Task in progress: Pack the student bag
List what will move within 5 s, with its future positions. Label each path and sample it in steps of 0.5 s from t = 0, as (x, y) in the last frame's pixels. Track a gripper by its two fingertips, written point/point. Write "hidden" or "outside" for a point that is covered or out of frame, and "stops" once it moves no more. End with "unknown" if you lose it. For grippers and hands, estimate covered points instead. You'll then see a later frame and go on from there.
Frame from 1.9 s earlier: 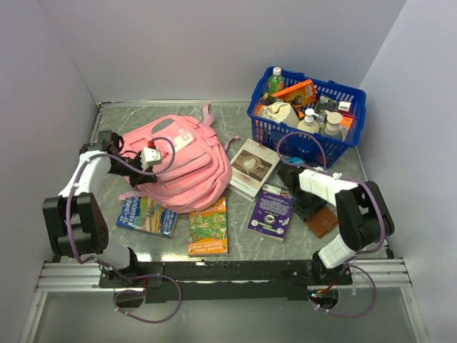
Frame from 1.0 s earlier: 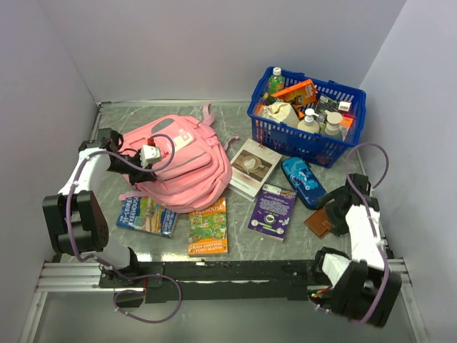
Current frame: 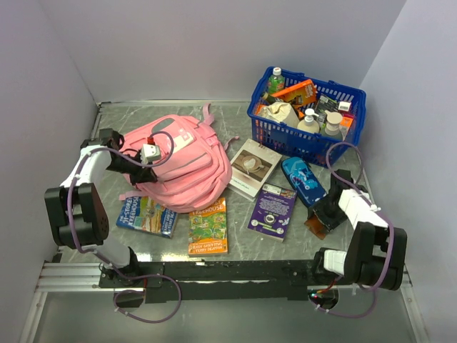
pink backpack: (177, 164) (177, 164) (177, 164) (175, 164) (173, 164) (174, 164) (174, 164) (174, 164) (172, 164) (169, 164) (166, 164)
brown leather wallet: (321, 222) (314, 224) (298, 199) (237, 159) (237, 172) (238, 172) (238, 172) (237, 173) (233, 179) (226, 187) (218, 199)
robot's left gripper: (157, 179)/(157, 179) (157, 178)/(157, 178) (156, 177)/(156, 177) (154, 174)/(155, 178) (157, 166)/(159, 172) (180, 170)/(181, 175) (182, 169)/(183, 173) (179, 171)/(180, 172) (182, 173)/(182, 174) stops
robot's right gripper: (310, 220)/(319, 231) (303, 223)/(307, 227) (286, 201)/(291, 205) (228, 168)/(236, 170) (226, 180)/(245, 181) (240, 181)/(259, 184) (236, 172)/(251, 178) (235, 164)/(247, 169) (236, 174)/(240, 177) (235, 181)/(235, 181) (225, 195)/(225, 195)

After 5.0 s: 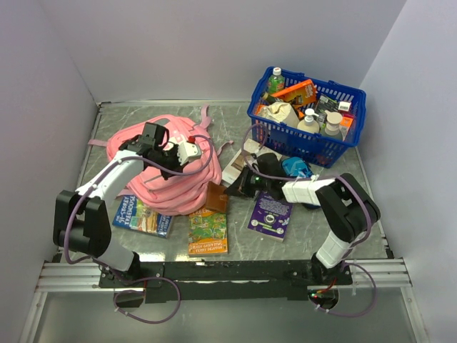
brown leather wallet: (217, 198) (222, 211) (220, 214) (218, 215) (221, 215) (221, 215) (216, 199) (211, 182) (204, 167) (201, 175) (201, 183)
robot's left gripper: (183, 173)/(183, 174) (182, 174)/(182, 174) (182, 174)/(182, 175) (181, 175)/(182, 177) (180, 172)/(182, 182) (179, 180)/(180, 181) (177, 167)/(177, 167) (176, 174)/(179, 181) (176, 173)/(178, 179) (174, 175)/(175, 177) (174, 173)/(174, 173)
robot's right gripper: (225, 192)/(225, 192) (230, 203)/(230, 203) (226, 207)/(236, 211) (225, 210)/(225, 210) (228, 209)/(228, 209) (228, 209)/(228, 209) (229, 201)/(229, 201) (221, 176)/(221, 176) (213, 161)/(213, 161) (210, 173)/(210, 173) (210, 180)/(210, 180)

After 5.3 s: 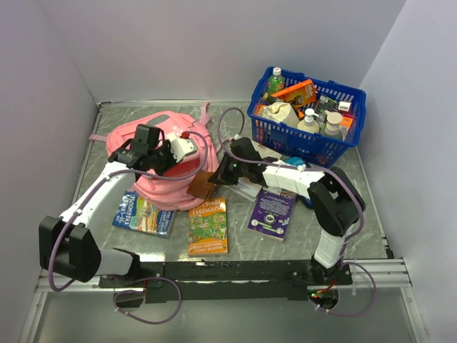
pink backpack: (164, 159) (164, 162) (164, 163) (167, 164) (173, 168) stops
brown leather wallet: (202, 184) (202, 186) (196, 179) (187, 171) hidden hidden hidden hidden hidden hidden hidden
robot's left gripper: (174, 165)/(174, 165) (173, 165)/(173, 165) (173, 168)/(173, 168) (175, 167)/(175, 167) (179, 164)/(179, 164) (171, 149)/(178, 156) (145, 170)/(149, 178) (143, 170)/(149, 179) (142, 168)/(149, 176) (139, 169)/(146, 176) (139, 171)/(145, 179)
robot's right gripper: (210, 182)/(210, 182) (211, 182)/(211, 182) (204, 174)/(204, 174) (197, 162)/(197, 162) (189, 152)/(198, 161) (209, 177)/(221, 180) (172, 189)/(185, 181) (170, 201)/(181, 192) (165, 208)/(176, 197) (164, 210)/(175, 200) (166, 204)/(169, 201)

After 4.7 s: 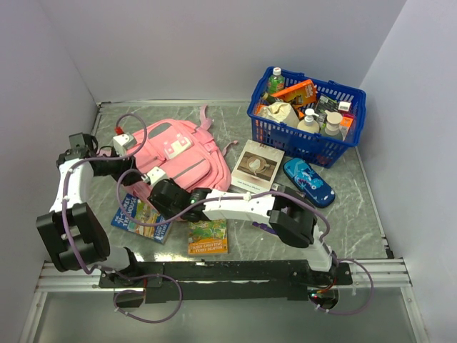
robot's left gripper: (138, 170)/(145, 177) (139, 172)/(146, 180) (149, 186)/(152, 198) (165, 179)/(165, 195) (173, 188)/(172, 196) (175, 194)/(175, 194) stops
robot's right gripper: (164, 209)/(174, 199) (166, 202)/(166, 202) (172, 202)/(172, 202) (178, 200)/(178, 200) (182, 197)/(182, 197) (192, 195)/(193, 195) (182, 200)/(188, 195) (175, 202)/(181, 197) (177, 202)/(183, 197) (181, 203)/(186, 198) (181, 202)/(187, 197)

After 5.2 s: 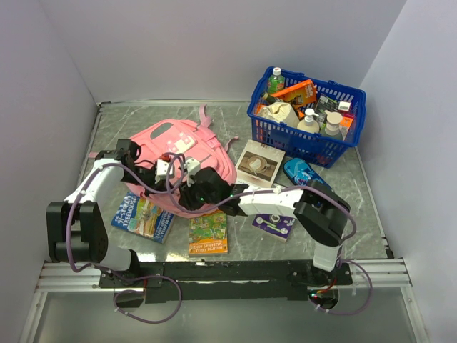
pink backpack: (179, 168) (179, 168) (179, 168) (180, 169) (180, 169) (177, 169) (176, 169) (176, 169) (174, 173) (171, 179) (174, 185)
robot's left gripper: (174, 191)/(174, 191) (174, 191)/(174, 191) (173, 192)/(173, 192) (170, 194)/(170, 194) (172, 179)/(169, 201) (200, 175)/(206, 194) (197, 171)/(206, 183) (199, 182)/(199, 182) (189, 187)/(189, 187) (181, 203)/(181, 203) (179, 203)/(179, 203)
robot's right gripper: (179, 202)/(185, 197) (181, 201)/(181, 201) (204, 190)/(204, 190) (217, 174)/(217, 174) (221, 168)/(221, 168) (219, 170)/(219, 170) (217, 171)/(217, 171) (217, 173)/(217, 173) (213, 171)/(213, 171) (205, 166)/(212, 164) (223, 152)/(232, 149)

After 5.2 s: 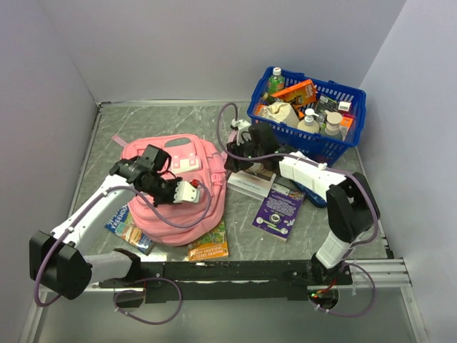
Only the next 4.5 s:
pink backpack: (175, 188) (174, 189) (176, 188) (179, 187) (180, 182) (180, 177) (179, 173) (178, 169) (178, 167) (178, 165)
robot's left gripper: (178, 203)/(178, 203) (178, 207)/(178, 207) (177, 206)/(177, 206) (178, 204)/(178, 204) (178, 187)/(178, 187) (181, 182)/(181, 182) (185, 177)/(185, 177) (180, 159)/(180, 159) (181, 147)/(181, 147) (181, 131)/(181, 131)
robot's right gripper: (224, 167)/(232, 163) (215, 190)/(221, 182) (213, 189)/(220, 181) (216, 188)/(216, 188) (222, 187)/(222, 187) (210, 199)/(210, 199) (192, 195)/(192, 195) (166, 196)/(166, 196) (155, 191)/(155, 191) (167, 193)/(183, 175)

